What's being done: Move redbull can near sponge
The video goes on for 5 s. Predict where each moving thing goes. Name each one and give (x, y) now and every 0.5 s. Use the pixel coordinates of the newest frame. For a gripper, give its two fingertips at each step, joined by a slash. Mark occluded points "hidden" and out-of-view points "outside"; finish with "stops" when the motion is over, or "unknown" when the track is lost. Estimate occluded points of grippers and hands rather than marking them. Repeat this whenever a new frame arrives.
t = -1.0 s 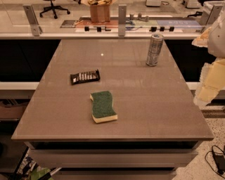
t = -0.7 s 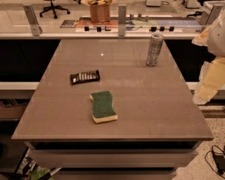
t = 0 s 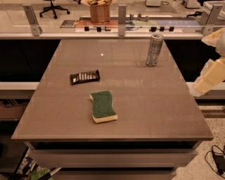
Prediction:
robot gripper with yellow fingers: (193, 93)/(203, 40) (185, 82)/(207, 36) (177, 75)/(202, 36) (169, 70)/(194, 38) (160, 66)/(186, 40) (158, 61)/(182, 37) (155, 57)/(178, 33) (152, 54)/(172, 33) (146, 52)/(162, 36) (147, 48)/(154, 41) (147, 47)/(151, 42)

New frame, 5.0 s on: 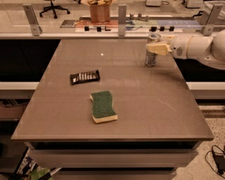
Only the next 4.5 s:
silver Red Bull can: (153, 50) (152, 50) (152, 50) (152, 52) (151, 57) (146, 68) (141, 77) (135, 85) (130, 89) (130, 89)
robot gripper with yellow fingers: (147, 47)/(151, 42) (147, 47)/(150, 42) (147, 47)/(151, 42) (147, 49)/(151, 43) (146, 56)/(149, 49) (142, 67)/(145, 58) (136, 77)/(139, 68) (130, 86)/(134, 76) (125, 91)/(128, 81) (124, 91)/(128, 81)

